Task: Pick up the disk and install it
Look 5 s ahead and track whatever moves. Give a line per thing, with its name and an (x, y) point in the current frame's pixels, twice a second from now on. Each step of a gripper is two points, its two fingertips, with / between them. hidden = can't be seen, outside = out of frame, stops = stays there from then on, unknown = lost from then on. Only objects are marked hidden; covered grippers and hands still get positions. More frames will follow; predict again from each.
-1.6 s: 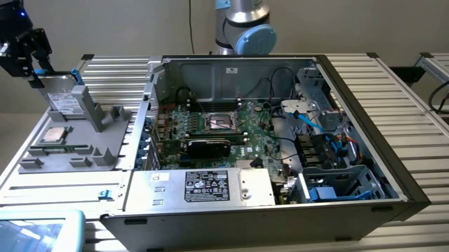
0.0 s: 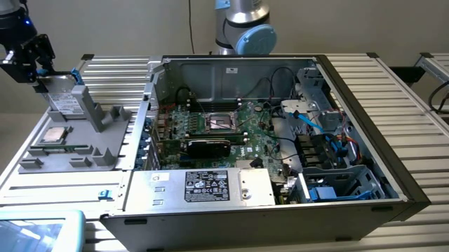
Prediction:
gripper: (56, 82)/(46, 95) (58, 84)/(49, 97) (59, 85)/(49, 97) (60, 85)/(50, 97) (60, 85)/(50, 98) (60, 86)/(51, 98) (61, 86)/(51, 98) (60, 89)/(53, 97) stops

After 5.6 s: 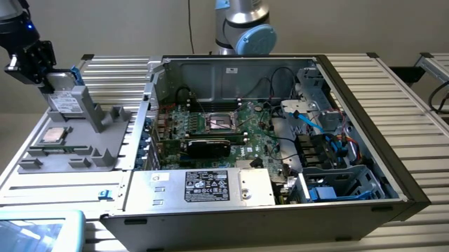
hard disk in blue caddy: (67, 95) (66, 94) (65, 93) (64, 91) (63, 88) (61, 85) (59, 81) (56, 75) (52, 67) (48, 58) (48, 49)
gripper: (57, 89)/(52, 95) (57, 87)/(51, 94) (57, 87)/(51, 94) (55, 85)/(50, 92) (53, 82)/(47, 88) (51, 78)/(45, 85) (49, 75)/(43, 82) (45, 69)/(39, 76) (41, 61)/(34, 67) (36, 52)/(29, 58) (34, 43)/(27, 49)

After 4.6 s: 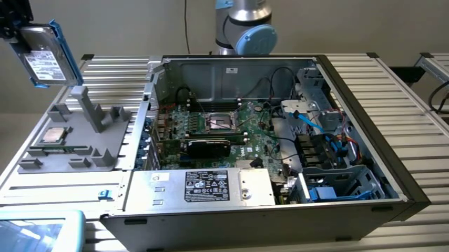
hard disk in blue caddy: (47, 56) (48, 47) (52, 41) (58, 37) (61, 35) (66, 34) (70, 32) (73, 32) (76, 32) (79, 32) (83, 32)
gripper: (35, 50)/(28, 56) (34, 41)/(27, 47) (38, 34)/(31, 40) (45, 29)/(38, 35) (49, 27)/(42, 33) (52, 26)/(45, 32) (57, 24)/(50, 30) (62, 21)/(55, 27) (64, 21)/(57, 27) (65, 21)/(58, 27) (68, 22)/(61, 28)

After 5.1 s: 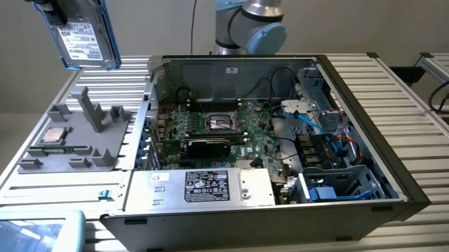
hard disk in blue caddy: (83, 32) (89, 32) (95, 32) (102, 31) (113, 32) (124, 32) (135, 33) (143, 34) (149, 36) (158, 39) (168, 41)
gripper: (69, 22)/(62, 28) (73, 21)/(67, 27) (80, 20)/(73, 26) (87, 19)/(81, 26) (97, 19)/(91, 25) (108, 19)/(103, 26) (120, 19)/(116, 26) (129, 21)/(124, 28) (134, 23)/(130, 30) (143, 26)/(139, 33) (153, 28)/(150, 36)

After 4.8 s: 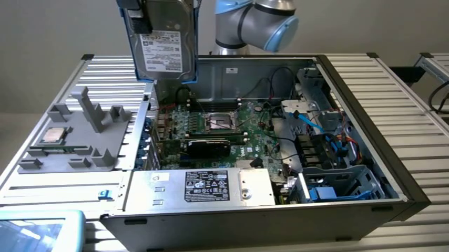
hard disk in blue caddy: (163, 41) (174, 43) (184, 45) (194, 47) (204, 49) (215, 49) (226, 50) (237, 50) (250, 51) (262, 51) (275, 52)
gripper: (149, 27)/(145, 35) (160, 29)/(157, 37) (171, 31)/(169, 39) (180, 33)/(178, 42) (188, 35)/(186, 44) (196, 35)/(195, 44) (207, 36)/(207, 45) (219, 36)/(220, 45) (232, 36)/(233, 46) (244, 36)/(246, 46) (256, 37)/(258, 47)

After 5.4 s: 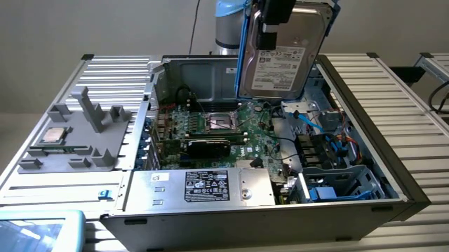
hard disk in blue caddy: (283, 54) (295, 56) (309, 57) (323, 57) (335, 57) (346, 57) (356, 57) (359, 57) (361, 58) (363, 59) (366, 59)
gripper: (263, 39)/(266, 49) (274, 41)/(278, 51) (287, 42)/(292, 52) (301, 41)/(307, 51) (313, 40)/(320, 51) (325, 40)/(332, 50) (333, 41)/(341, 51) (339, 42)/(348, 52) stops

